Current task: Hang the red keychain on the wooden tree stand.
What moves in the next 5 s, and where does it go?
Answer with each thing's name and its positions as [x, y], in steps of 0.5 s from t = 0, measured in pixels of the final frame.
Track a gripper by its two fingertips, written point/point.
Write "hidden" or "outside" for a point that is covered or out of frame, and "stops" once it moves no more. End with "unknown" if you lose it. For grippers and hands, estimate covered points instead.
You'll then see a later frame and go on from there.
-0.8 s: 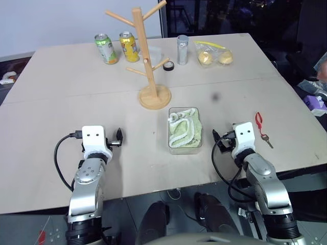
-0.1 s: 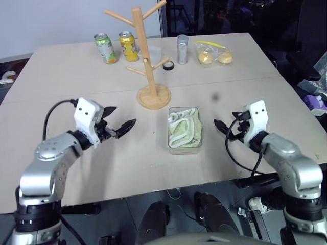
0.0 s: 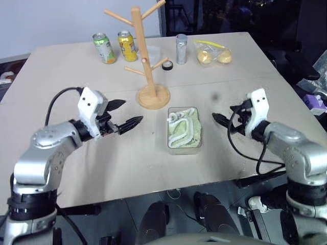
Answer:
clear container with green cloth: [185, 131] [184, 132] [182, 132] [192, 129] [213, 105] [226, 85] [226, 88] stops
left gripper: [143, 116]/[126, 101] [149, 120]/[135, 102] [156, 123]/[143, 102] [160, 124]/[148, 103] [170, 118]/[158, 97] [180, 111]/[167, 90] [181, 109]/[169, 87] [189, 120]/[181, 94] [199, 140]/[198, 110] [200, 145]/[199, 115] [198, 145]/[198, 115]
right gripper: [212, 113]/[230, 107] [201, 115]/[213, 110] [191, 116]/[196, 113] [192, 112]/[194, 110] [215, 90]/[218, 87] [235, 68]/[238, 65] [239, 55]/[242, 50] [245, 78]/[255, 72] [252, 126]/[272, 121] [252, 127]/[272, 124] [254, 127]/[265, 125]

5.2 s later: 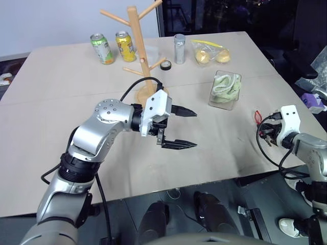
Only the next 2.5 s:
red keychain with key: [262, 128] [247, 127] [181, 89] [171, 83] [161, 78] [146, 76]
left gripper: [197, 145]/[197, 115] [187, 135]/[185, 107] [146, 113]/[128, 99] [141, 105]/[122, 92] [136, 97]/[115, 85] [132, 89]/[109, 79]
right gripper: [259, 127]/[261, 125] [245, 128]/[247, 126] [180, 92]/[183, 89] [171, 87]/[175, 83] [162, 82]/[166, 77] [152, 82]/[160, 71]

